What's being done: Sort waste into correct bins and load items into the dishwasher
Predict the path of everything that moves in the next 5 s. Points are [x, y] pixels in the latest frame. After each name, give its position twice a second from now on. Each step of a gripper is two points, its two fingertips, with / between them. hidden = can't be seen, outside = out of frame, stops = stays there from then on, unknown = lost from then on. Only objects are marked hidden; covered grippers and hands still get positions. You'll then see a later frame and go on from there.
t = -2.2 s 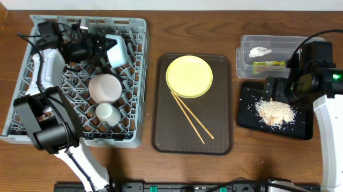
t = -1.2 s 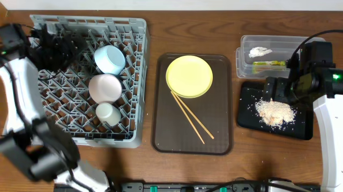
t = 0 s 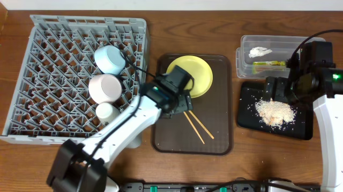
wooden chopstick: [188, 117] [188, 117] [184, 120] [182, 121] [182, 120] [171, 110] [158, 104] [147, 104] [136, 103] stops
robot's left gripper: [168, 106]/[190, 102] [173, 114]/[194, 112] [175, 117]/[191, 116] [182, 118]/[188, 117] [185, 118]/[186, 118] [174, 109]/[176, 109] [143, 88]/[144, 88] [131, 88]/[133, 88] [129, 89]/[141, 90] [173, 98]/[186, 98] [188, 118]/[201, 117]

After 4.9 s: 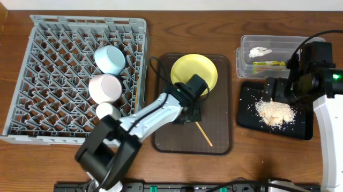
wooden chopstick: [195, 120] [195, 120] [188, 124] [179, 119] [159, 106] [135, 94] [134, 95] stops
robot's left gripper: [187, 117]/[200, 115] [187, 119]/[201, 118] [187, 120]/[193, 119] [182, 115]/[183, 115] [161, 94]/[163, 94] [132, 82]/[133, 82] [130, 79]/[140, 81] [155, 66]/[171, 72] [189, 52]/[206, 61] [204, 84]/[217, 95] [202, 87]/[211, 96]

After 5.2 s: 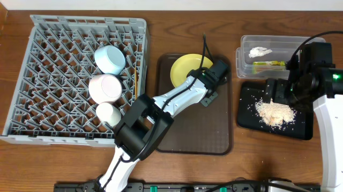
yellow plate: [193, 75] [185, 75] [176, 76] [164, 68] [151, 60] [145, 59] [140, 63] [137, 65] stops
robot's left gripper: [203, 89]/[207, 94] [200, 90]/[201, 91] [193, 91]/[194, 92] [193, 80]/[194, 81] [173, 65]/[174, 65] [167, 56]/[167, 56] [150, 50]/[151, 50] [119, 51]/[133, 48] [96, 83]/[119, 79] [89, 102]/[117, 100] [87, 128]/[116, 128]
robot's right gripper: [264, 96]/[294, 103] [264, 96]/[294, 103] [264, 96]/[294, 103] [264, 96]/[294, 103] [264, 96]/[294, 103] [264, 96]/[294, 103] [264, 96]/[294, 104] [264, 94]/[294, 101] [252, 68]/[281, 69] [255, 90]/[285, 91] [261, 124]/[293, 126]

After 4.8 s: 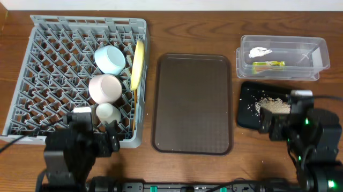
robot's left gripper: [88, 122]/[116, 122] [87, 129]/[116, 129] [87, 129]/[116, 129] [87, 129]/[116, 129] [87, 129]/[116, 129] [87, 129]/[116, 129] [87, 129]/[116, 129] [86, 127]/[116, 127] [96, 113]/[122, 113] [97, 109]/[122, 108] [96, 109]/[122, 108]
robot's right gripper: [261, 111]/[294, 112] [260, 131]/[292, 133] [262, 130]/[294, 132] [259, 110]/[291, 109] [251, 108]/[280, 106] [248, 110]/[277, 109] stops

